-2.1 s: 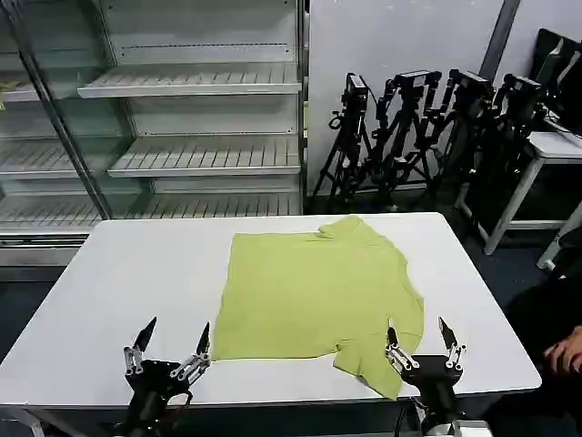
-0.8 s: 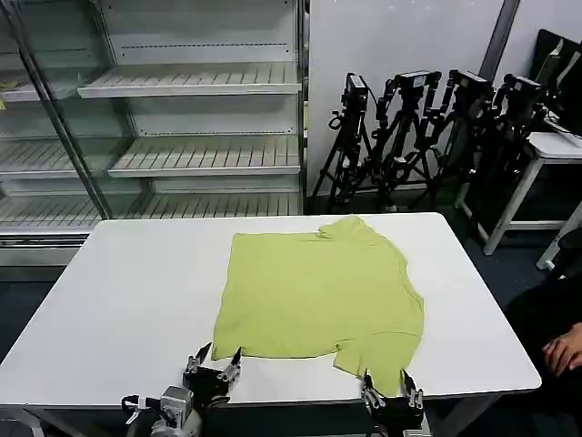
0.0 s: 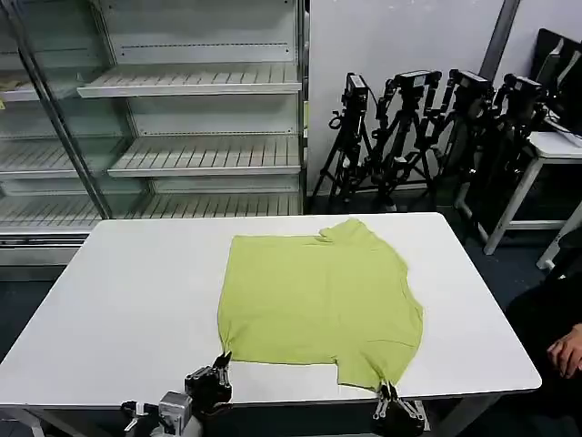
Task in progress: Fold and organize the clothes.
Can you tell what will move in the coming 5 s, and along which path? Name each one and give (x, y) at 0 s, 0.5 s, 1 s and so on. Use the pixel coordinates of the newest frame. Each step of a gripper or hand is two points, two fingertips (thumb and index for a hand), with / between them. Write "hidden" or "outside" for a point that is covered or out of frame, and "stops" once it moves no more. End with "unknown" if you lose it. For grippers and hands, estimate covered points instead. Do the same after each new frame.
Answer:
human hand: (547, 351)/(554, 366) (549, 349)/(555, 365) (547, 351)/(553, 366) (549, 353)/(554, 368) (548, 355)/(551, 370) (553, 358)/(559, 372) (555, 364)/(558, 379) (554, 366)/(559, 381) (552, 366)/(557, 381) (542, 352)/(547, 368) (528, 330)/(533, 345)
robot's left gripper: (228, 354)/(229, 354) (213, 352)/(214, 352) (220, 330)/(221, 330) (229, 316)/(230, 316) (220, 307)/(250, 316) (210, 311)/(243, 319) (206, 328)/(240, 333) (228, 327)/(228, 327) (227, 328)/(228, 328) (221, 334)/(222, 334) (214, 347)/(215, 348)
robot's right gripper: (388, 368)/(388, 368) (406, 340)/(406, 340) (405, 317)/(405, 317) (396, 305)/(396, 305) (367, 309)/(401, 305) (376, 315)/(411, 312) (399, 331)/(435, 331) (414, 337)/(414, 337) (409, 339)/(409, 339) (413, 341)/(413, 341) (421, 344)/(421, 344)

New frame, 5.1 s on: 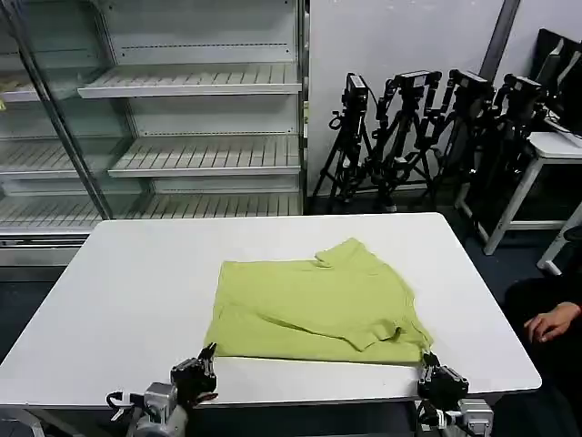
light green t-shirt: (317, 310) (317, 324) (315, 327) (315, 329) stops
human hand: (525, 325)/(530, 341) (528, 330)/(535, 347) (542, 354)/(550, 370) (546, 361)/(555, 376) (543, 357)/(551, 371) (542, 357)/(549, 370) (546, 361)/(550, 377) (549, 362)/(554, 377) stops
robot's left gripper: (215, 352)/(216, 352) (206, 377)/(225, 381) (185, 361)/(223, 367) (181, 324)/(217, 326) (187, 300)/(219, 301) (200, 279)/(230, 280) (221, 278)/(222, 278) (227, 284)/(228, 284) (224, 278)/(225, 278) (215, 272)/(216, 272) (217, 285)/(218, 285)
robot's right gripper: (421, 347)/(421, 347) (408, 366)/(433, 364) (407, 343)/(447, 339) (387, 304)/(423, 301) (361, 267)/(392, 264) (345, 252)/(373, 248) (344, 252)/(361, 250) (350, 256)/(350, 256) (352, 240)/(352, 240) (360, 233)/(360, 233) (376, 255)/(376, 255)

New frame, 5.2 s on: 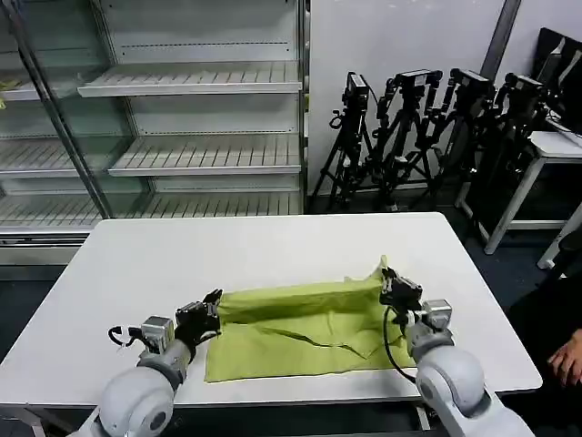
light green t-shirt: (311, 329) (319, 337) (321, 339) (322, 339) (323, 339) (319, 339) (265, 334) (241, 330) (265, 329) (279, 330) (280, 332)
robot's left gripper: (220, 292)/(221, 292) (206, 313)/(238, 320) (201, 325)/(234, 328) (225, 334)/(230, 334) (232, 336)/(234, 336) (222, 335)/(223, 334) (155, 317)/(156, 316) (167, 287)/(168, 286) (247, 286)/(248, 286) (286, 295)/(302, 282) (294, 302)/(315, 290)
robot's right gripper: (383, 267)/(383, 267) (373, 303)/(406, 299) (378, 320)/(412, 316) (385, 333)/(421, 331) (387, 342)/(424, 341) (389, 340)/(427, 339) (390, 336)/(428, 335) (391, 328)/(429, 326) (393, 323)/(431, 320) (390, 323)/(429, 319) (385, 320)/(424, 317)

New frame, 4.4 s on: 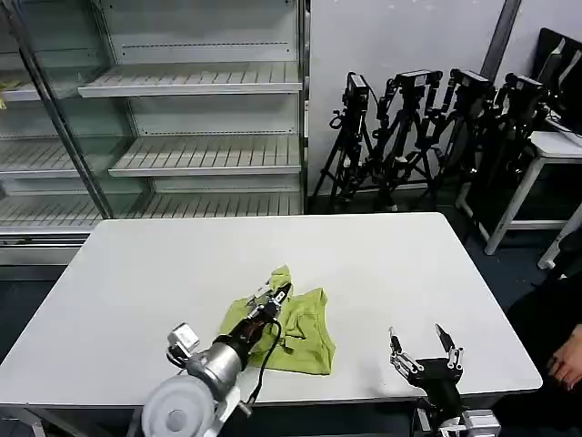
light green t-shirt: (279, 330) (279, 332) (281, 332) (281, 332) (281, 332) (286, 332) (290, 331) (286, 331) (226, 327) (121, 308) (151, 310)
human hand: (548, 365)/(550, 375) (547, 364)/(550, 372) (547, 361)/(549, 371) (548, 362)/(552, 372) (547, 365)/(550, 374) (547, 361)/(550, 371) (545, 354)/(548, 365) (536, 339)/(537, 349) (540, 344)/(540, 355) (551, 363)/(554, 374) (552, 366)/(556, 378)
robot's left gripper: (288, 287)/(288, 287) (294, 301)/(315, 289) (269, 301)/(291, 289) (221, 313)/(246, 304) (225, 319)/(250, 311) (251, 313)/(252, 313) (250, 314)/(251, 313) (247, 312)/(247, 311) (195, 306)/(195, 305) (84, 268)/(85, 267) (171, 300)/(173, 300)
robot's right gripper: (391, 323)/(430, 320) (386, 321)/(425, 318) (381, 316)/(420, 312) (383, 310)/(422, 307) (389, 308)/(430, 306) (392, 308)/(433, 306) (394, 307)/(436, 306) (396, 307)/(438, 305) (390, 303)/(432, 301) (379, 299)/(419, 297) (382, 307)/(423, 304)

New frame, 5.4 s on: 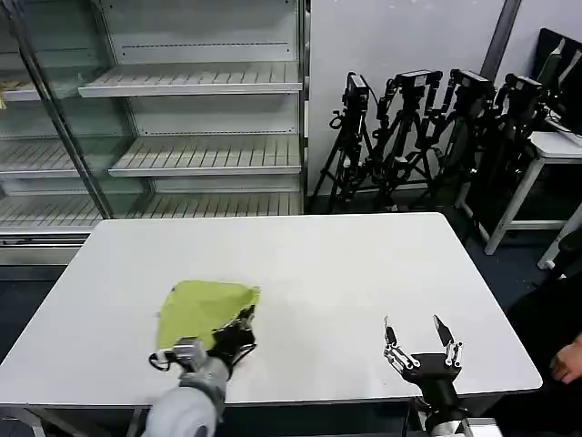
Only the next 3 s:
light green t-shirt: (204, 318) (272, 306) (276, 307) (280, 308) stops
human hand: (551, 365)/(555, 378) (552, 366)/(556, 378) (546, 343)/(544, 354) (540, 320)/(533, 330) (535, 298)/(522, 307) (542, 310)/(530, 321) (565, 344)/(559, 359)
robot's left gripper: (250, 307)/(252, 307) (303, 299)/(333, 299) (327, 281)/(357, 277) (239, 269)/(270, 266) (165, 289)/(203, 287) (154, 294)/(195, 294) (148, 295)/(191, 295)
robot's right gripper: (387, 313)/(428, 311) (391, 313)/(432, 311) (389, 311)/(430, 310) (379, 306)/(418, 304) (365, 299)/(404, 296) (366, 298)/(405, 295) (367, 295)/(407, 291)

